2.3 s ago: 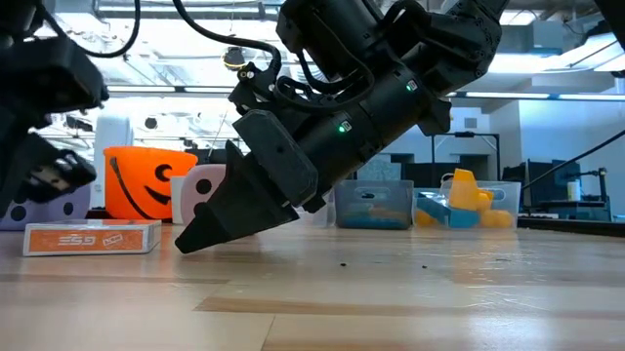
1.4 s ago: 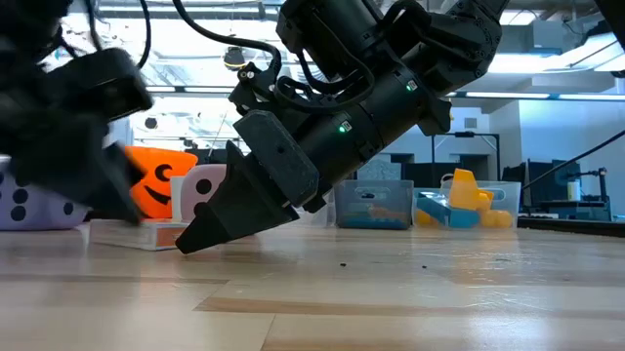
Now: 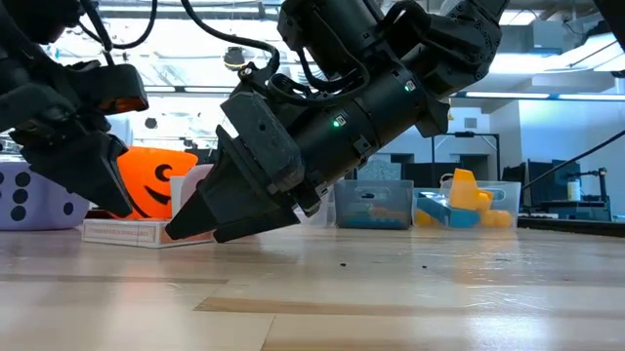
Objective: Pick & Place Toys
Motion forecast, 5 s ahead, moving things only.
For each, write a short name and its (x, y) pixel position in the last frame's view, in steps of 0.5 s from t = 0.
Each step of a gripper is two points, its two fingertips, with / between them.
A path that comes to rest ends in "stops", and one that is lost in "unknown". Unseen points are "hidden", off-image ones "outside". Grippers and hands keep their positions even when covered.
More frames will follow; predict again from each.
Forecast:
robot's left gripper: (130, 212)/(130, 212) (140, 203)/(140, 203) (120, 218)/(120, 218) (133, 180)/(133, 180) (109, 221)/(109, 221) (101, 232)/(101, 232) (112, 223)/(112, 223) (112, 223)/(112, 223) (118, 219)/(118, 219) (130, 214)/(130, 214) (131, 213)/(131, 213)
robot's right gripper: (174, 232)/(216, 240) (175, 231)/(218, 237) (181, 233)/(224, 237) (180, 233)/(224, 236) (180, 233)/(224, 236) (180, 233)/(224, 236) (188, 232)/(231, 233) (194, 240)/(229, 228) (189, 243)/(218, 228) stops

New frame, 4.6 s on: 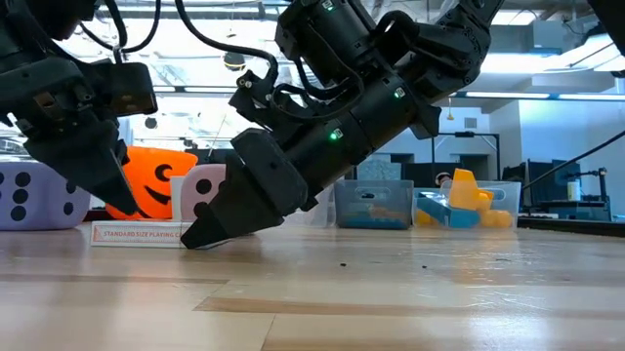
orange and white playing card box: (160, 233) (160, 233) (160, 233) (173, 233) (186, 233) (194, 234) (198, 217) (230, 136) (279, 112) (292, 170) (287, 207)
robot's left gripper: (133, 211)/(133, 211) (123, 219)/(123, 219) (104, 226)/(104, 226) (119, 246)/(119, 246) (137, 236)/(137, 236) (150, 233)/(150, 233) (125, 231)/(125, 231) outside outside outside (170, 10)/(170, 10)
robot's right gripper: (188, 240)/(220, 230) (187, 239)/(220, 231) (187, 239)/(220, 231) (187, 239)/(220, 231) (187, 239)/(220, 231) (188, 240)/(221, 232) (194, 240)/(222, 234) (214, 126)/(246, 130) (272, 119)/(301, 125) (276, 142)/(309, 150) (247, 142)/(273, 143)

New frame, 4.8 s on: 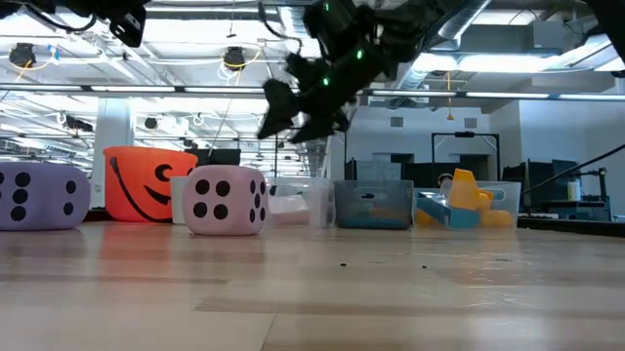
robot's left gripper: outside (179, 42)/(179, 42) (187, 55)/(182, 49) (190, 68)/(186, 62) (182, 109)/(180, 107) (153, 154)/(152, 154) (147, 158)/(146, 159) (147, 158)/(146, 159) (146, 160)/(145, 161) (143, 186)/(143, 188) (177, 195)/(177, 195)
robot's right gripper: (260, 138)/(291, 144) (247, 147)/(270, 146) (277, 178)/(297, 171) (262, 163)/(280, 169) (262, 174)/(272, 193) (263, 177)/(273, 195) (259, 174)/(277, 193) (261, 190)/(280, 206) (261, 192)/(279, 207) (242, 199)/(261, 210) (235, 206)/(256, 215)

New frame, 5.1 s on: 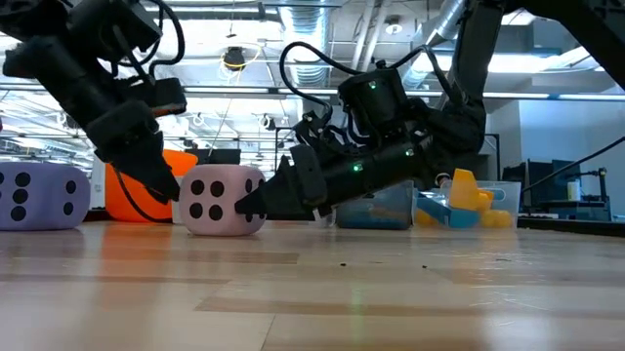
pink foam die: (223, 200) (227, 199) (232, 200) (233, 185) (212, 130) (206, 106) (231, 122) (239, 127) (243, 129) (246, 129) (236, 127)
robot's left gripper: (181, 197)/(182, 197) (187, 194)/(188, 192) (195, 205)/(196, 203) (168, 180)/(168, 177) (127, 185)/(129, 186) (120, 174)/(124, 175) (127, 172)/(131, 172) (127, 171)/(132, 172) (128, 171)/(133, 171) (134, 168)/(138, 168) (185, 98)/(190, 97)
robot's right gripper: (236, 208)/(257, 217) (237, 210)/(258, 217) (237, 210)/(260, 218) (233, 191)/(257, 207) (211, 140)/(236, 161) (197, 108)/(227, 124) (225, 130)/(252, 137) (228, 145)/(251, 151) (244, 135)/(261, 140) (249, 132)/(266, 139) (237, 125)/(254, 133)

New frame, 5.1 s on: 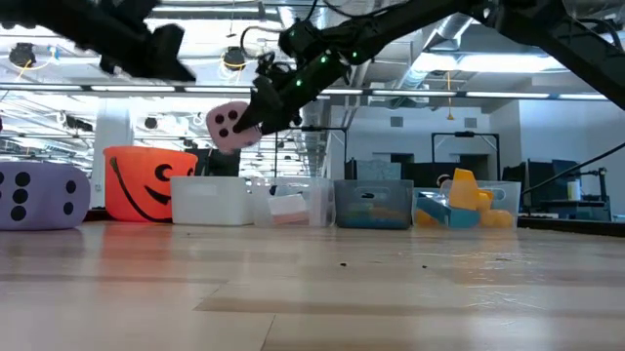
pink foam die: (234, 127) (239, 138) (243, 149) (247, 161) (212, 194) stops
robot's left gripper: (188, 84)/(194, 83) (216, 68)/(221, 66) (230, 132)/(235, 131) (218, 170)/(223, 170) (226, 119)/(230, 117) (233, 97)/(236, 93) (210, 54)/(210, 47) (188, 20)/(188, 14) (142, 73)/(143, 68) (26, 125)/(27, 125) (33, 151)/(33, 151)
robot's right gripper: (236, 128)/(253, 136) (220, 139)/(237, 145) (224, 142)/(242, 147) (230, 139)/(247, 144) (229, 135)/(247, 140) (227, 137)/(244, 144) (160, 99)/(181, 114) (143, 89)/(171, 107) (120, 122)/(149, 138) (119, 95)/(146, 113) (123, 108)/(150, 128)

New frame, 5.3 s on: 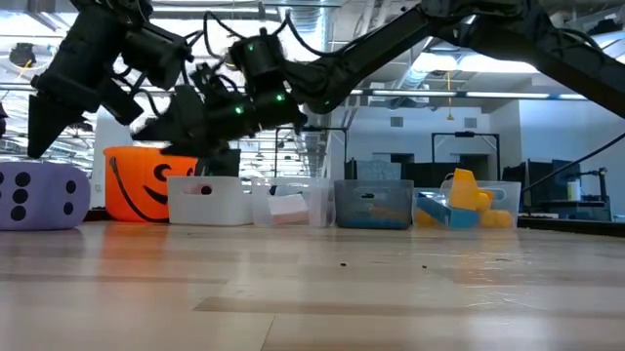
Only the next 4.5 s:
purple foam die: (35, 196) (35, 196) (35, 196) (35, 196) (35, 196) (38, 195) (59, 189) (100, 196) (108, 198) (145, 199)
robot's left gripper: (31, 155)/(31, 155) (26, 156)/(26, 156) (18, 156)/(18, 156) (18, 156)/(18, 156) (18, 156)/(18, 156) (41, 163)/(41, 163) (71, 167)/(71, 167) (133, 142)/(133, 142) (114, 152)/(114, 152) (193, 133)/(193, 133)
robot's right gripper: (133, 132)/(159, 148) (166, 164)/(185, 180) (206, 129)/(227, 142) (188, 142)/(213, 144) (188, 142)/(213, 145) (189, 143)/(213, 146) stops

